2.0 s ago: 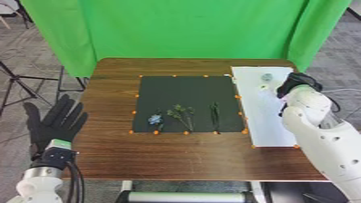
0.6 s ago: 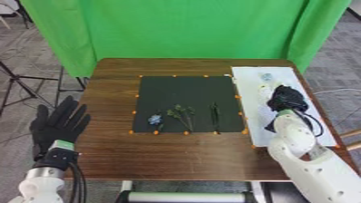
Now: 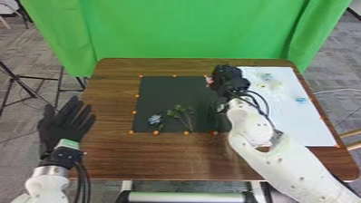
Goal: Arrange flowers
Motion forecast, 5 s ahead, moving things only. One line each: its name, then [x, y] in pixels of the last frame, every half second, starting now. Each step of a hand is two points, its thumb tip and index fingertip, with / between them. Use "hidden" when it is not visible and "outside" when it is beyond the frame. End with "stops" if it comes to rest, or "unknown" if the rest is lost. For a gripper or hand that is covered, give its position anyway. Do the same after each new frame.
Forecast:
pink flower head: [210, 81] [171, 90] [164, 100] [161, 104] stops
light blue flower head: [302, 100] [302, 100] [302, 100] [302, 100] [302, 100] [302, 100] [302, 100] [299, 102] [296, 106] [293, 109] [253, 104]
left hand: [49, 105]/[76, 97] [59, 102]/[86, 94] [63, 98]/[89, 91] [60, 97]/[87, 90] [54, 98]/[81, 91] [47, 100]/[74, 92] [37, 98]/[65, 89] [38, 99]/[66, 90] [41, 101]/[69, 92] [45, 103]/[72, 94] [49, 104]/[75, 95]
right hand: [212, 86]/[213, 79] [174, 95]/[172, 87] [167, 104]/[165, 96] [172, 102]/[171, 94] [189, 90]/[191, 79] [207, 77]/[211, 63] [273, 86]/[280, 72] [290, 95]/[295, 83] [292, 103]/[294, 94] [295, 112]/[293, 105] [256, 107]/[254, 101]

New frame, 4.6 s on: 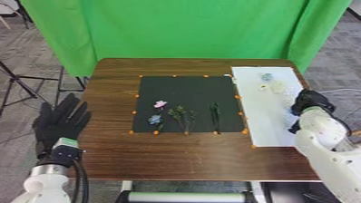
light blue flower head: [293, 109] [243, 102] [193, 95] [187, 99] [180, 102] [174, 106] [175, 110] [176, 112] stops
left hand: [46, 104]/[72, 95] [50, 104]/[76, 95] [54, 104]/[80, 95] [58, 102]/[83, 94] [62, 99]/[87, 92] [65, 98]/[90, 92] [62, 99]/[88, 93] [59, 100]/[86, 94] [54, 100]/[85, 94] [52, 99]/[87, 94] [56, 101]/[86, 95]
right hand: [295, 113]/[293, 108] [246, 106]/[244, 99] [197, 98]/[196, 91] [190, 102]/[188, 95] [183, 106]/[181, 99] [177, 110]/[175, 103] [176, 113]/[174, 106] [179, 107]/[179, 98] [209, 92]/[214, 80] [251, 87]/[255, 79] [259, 92]/[257, 86]

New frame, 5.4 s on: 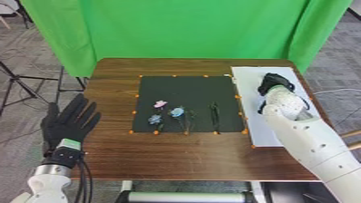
small white flower head: hidden hidden [226, 86] [204, 95] [192, 103] [190, 103] hidden hidden [201, 114] [200, 110] [201, 105]
left hand: [53, 104]/[81, 95] [56, 104]/[85, 95] [55, 104]/[82, 96] [62, 101]/[88, 95] [68, 98]/[94, 92] [68, 98]/[95, 92] [66, 100]/[93, 93] stops
right hand: [262, 94]/[259, 89] [257, 98]/[254, 94] [230, 90]/[229, 82] [208, 99]/[207, 91] [196, 106]/[196, 98] [193, 110]/[192, 101] [193, 111]/[190, 102] [196, 111]/[193, 101] [201, 116]/[199, 108] [201, 113]/[198, 105] [201, 109]/[199, 101]

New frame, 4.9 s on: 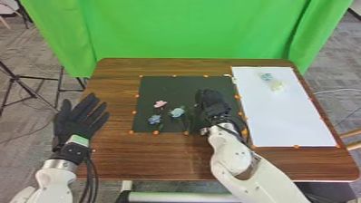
small white flower head: [199, 105] [209, 103] [210, 108] [206, 107] [196, 103] [193, 105] hidden [196, 111] stops
left hand: [67, 100]/[92, 94] [63, 101]/[89, 95] [60, 103]/[87, 96] [59, 103]/[87, 96] [61, 103]/[88, 96] [63, 102]/[89, 95] stops
right hand: [199, 109]/[197, 101] [209, 108]/[208, 100] [210, 111]/[208, 104] [207, 111]/[204, 103] [197, 108]/[194, 100] [193, 109]/[191, 101] [191, 110]/[191, 98] [243, 94]/[250, 82] [267, 88]/[272, 74] [270, 96]/[270, 89] [276, 98]/[273, 93]

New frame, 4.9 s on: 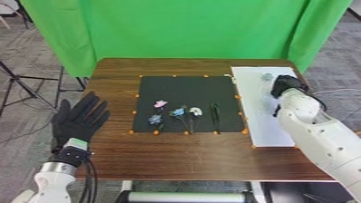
large white flower head: hidden hidden hidden [289, 93] [288, 93] [279, 91] [234, 91] [208, 94] [212, 101] [206, 98] [204, 97]
right hand: [275, 97]/[272, 92] [279, 100]/[276, 95] [278, 91]/[281, 82] [289, 96]/[287, 90] [294, 98]/[292, 92] [284, 95]/[285, 87] [241, 95]/[240, 83] [213, 101]/[215, 89] [219, 107]/[220, 92] [217, 108]/[223, 91] [208, 102]/[204, 88]

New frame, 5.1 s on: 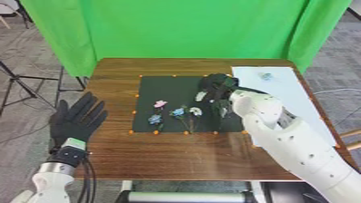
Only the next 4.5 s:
large white flower head: [204, 97] [204, 96] [205, 96] [208, 92] [213, 97] [216, 99] [217, 100] stops
right hand: [205, 100]/[200, 88] [201, 95]/[196, 86] [203, 98]/[198, 89] [207, 95]/[201, 85] [212, 99]/[206, 90] [216, 98]/[212, 88] [220, 95]/[219, 83] [228, 91]/[230, 78] [251, 84]/[258, 71] [260, 83]/[265, 73]

